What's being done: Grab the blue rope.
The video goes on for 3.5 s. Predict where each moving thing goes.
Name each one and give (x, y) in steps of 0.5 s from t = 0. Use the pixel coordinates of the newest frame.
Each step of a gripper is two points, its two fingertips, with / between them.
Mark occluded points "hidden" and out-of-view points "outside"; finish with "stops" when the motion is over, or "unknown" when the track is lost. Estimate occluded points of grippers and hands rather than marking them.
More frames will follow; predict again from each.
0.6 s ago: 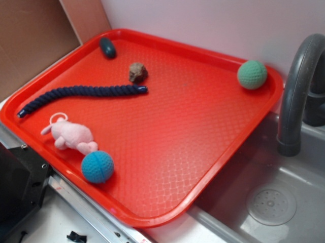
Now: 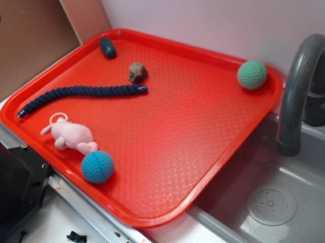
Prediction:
dark blue rope: (79, 91) (79, 91) (79, 91) (79, 91) (79, 91) (76, 77) (73, 63) (71, 49)
robot's right gripper: outside (14, 15)/(14, 37) (55, 34)/(41, 55) (75, 58)/(64, 81) (83, 80)/(75, 102) (93, 86)/(86, 104) (95, 93)/(90, 103) (81, 62)/(78, 72)

